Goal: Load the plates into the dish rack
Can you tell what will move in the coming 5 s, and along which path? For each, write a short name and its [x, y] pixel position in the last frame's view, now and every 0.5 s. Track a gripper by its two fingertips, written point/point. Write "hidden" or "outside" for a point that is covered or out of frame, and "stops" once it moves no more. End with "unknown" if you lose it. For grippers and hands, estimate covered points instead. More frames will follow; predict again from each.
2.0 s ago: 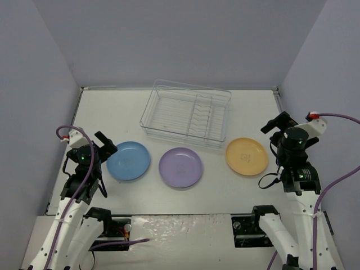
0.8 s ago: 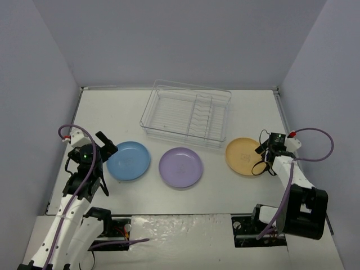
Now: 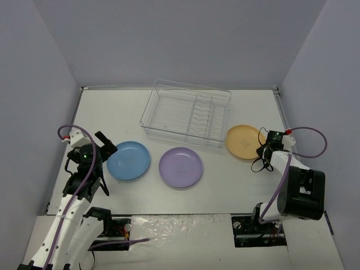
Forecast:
orange plate: [246, 142] [272, 129] [227, 89] [202, 75] [202, 81] [205, 86] [204, 90] [204, 92] [205, 99] [198, 101] [191, 109]
robot's right gripper: [261, 153]/[262, 154] [285, 144]/[286, 145] [261, 82]/[263, 82] [206, 64]/[207, 62] [200, 69]/[200, 68] [201, 73]/[201, 72] [199, 78]/[199, 77] [198, 80]/[198, 79] [201, 87]/[201, 78] [194, 93]/[197, 74] [187, 83]/[199, 62]

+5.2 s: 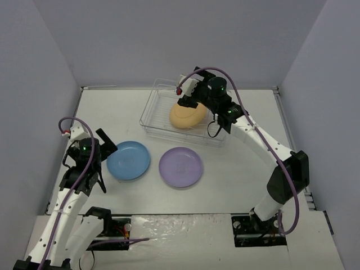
orange plate: [188, 113] [188, 113] [188, 113] [188, 113] [188, 113] [187, 113] [184, 113] [176, 111] [173, 106] [177, 101] [180, 94]
robot's left gripper: [91, 154]/[110, 141] [115, 123]/[134, 117] [167, 107]/[183, 108] [168, 118]/[185, 118] [164, 114]/[179, 112] [166, 118]/[181, 115] [165, 117]/[180, 113] [160, 112]/[175, 108] [156, 108]/[171, 104] [150, 106]/[166, 104] [154, 94]/[171, 101]
robot's right gripper: [186, 93]/[197, 72] [201, 78]/[222, 74] [196, 93]/[213, 98] [195, 101]/[210, 108] [192, 105]/[207, 113] [190, 104]/[204, 111] [188, 105]/[201, 111] [179, 106]/[190, 109] [173, 99]/[181, 100] [175, 96]/[176, 97] [173, 89]/[174, 90]

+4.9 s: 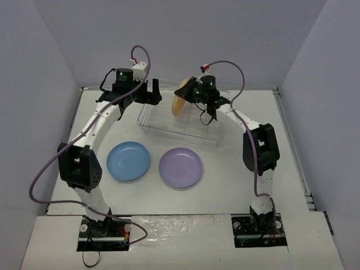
orange plate: [182, 97] [183, 88] [208, 86] [209, 88] [208, 92] [207, 89] [205, 88] [202, 89] [202, 91] [201, 96] [201, 98]
robot's left gripper: [146, 95]/[164, 99] [160, 95]/[177, 105] [152, 97]/[170, 107] [145, 100]/[165, 108] [127, 113]/[148, 117] [108, 117]/[129, 116] stops
robot's right gripper: [175, 93]/[176, 94] [173, 85]/[174, 85] [207, 79]/[207, 80] [212, 80]/[212, 81] [210, 86]/[209, 87] [208, 81]/[208, 82] [207, 79]/[207, 80] [204, 80]/[204, 81] [204, 82]/[204, 83] [205, 86]/[205, 90] [204, 78]/[203, 94]

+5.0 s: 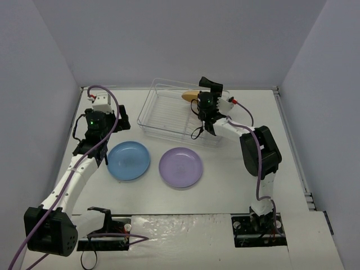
purple plate: [181, 168] [181, 168] [181, 168] [181, 168] [181, 168] [181, 168] [181, 168] [181, 168] [180, 167] [177, 167] [173, 149]
robot's left gripper: [106, 118]/[127, 116] [104, 120]/[126, 118] [104, 120]/[125, 117] [104, 121]/[125, 119] [103, 127]/[124, 122] [103, 143]/[122, 134] [102, 146]/[121, 136] [101, 147]/[120, 137] stops
robot's right gripper: [203, 78]/[202, 95] [199, 85]/[199, 101] [196, 89]/[197, 105] [191, 90]/[195, 106] [170, 116]/[186, 122] [178, 166]/[200, 160] [197, 168]/[217, 169] [191, 165]/[205, 166] [197, 168]/[204, 169] [199, 167]/[201, 167] [194, 142]/[195, 142]

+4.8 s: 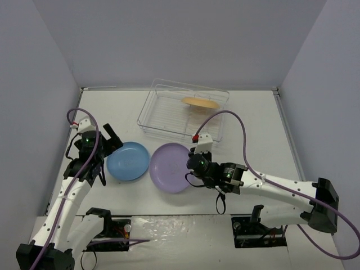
purple plate: [172, 168] [177, 111] [184, 106] [187, 102] [193, 99] [196, 101] [199, 104] [199, 107] [199, 110] stops
robot's left gripper: [99, 147]/[118, 137] [97, 147]/[116, 137] [94, 149]/[113, 138] [92, 151]/[111, 139] [90, 151]/[110, 140] [90, 152]/[109, 140] [90, 152]/[109, 140] [92, 152]/[111, 141] [94, 152]/[113, 140] [96, 156]/[114, 143] [91, 164]/[109, 149]
robot's right gripper: [192, 158]/[194, 158] [188, 110]/[190, 109] [184, 91]/[185, 90] [179, 94]/[179, 93] [185, 89]/[185, 88] [188, 92]/[187, 91] [191, 96]/[191, 95] [191, 99]/[191, 98] [188, 107]/[189, 93] [163, 116]/[168, 95] [142, 116]/[160, 106]

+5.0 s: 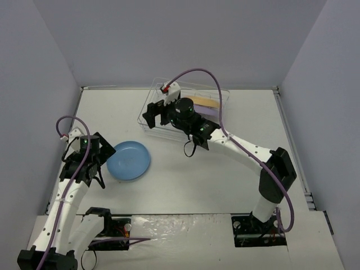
blue plate: [128, 161] [128, 161] [128, 161] [129, 160] [137, 151] [170, 120] [187, 111] [192, 118] [194, 121] stops
robot's left gripper: [91, 164]/[108, 149] [90, 161]/[108, 147] [90, 159]/[108, 145] [89, 159]/[107, 145] [86, 159]/[104, 144] [81, 157]/[99, 142] stops
robot's right gripper: [142, 116]/[160, 107] [139, 153]/[157, 149] [140, 153]/[153, 152] [146, 154]/[147, 154] [149, 135]/[150, 134] [172, 97]/[172, 96] [179, 100]/[179, 99] [179, 107]/[178, 106] [182, 112]/[181, 111] [184, 111]/[184, 109] [187, 113]/[186, 108]

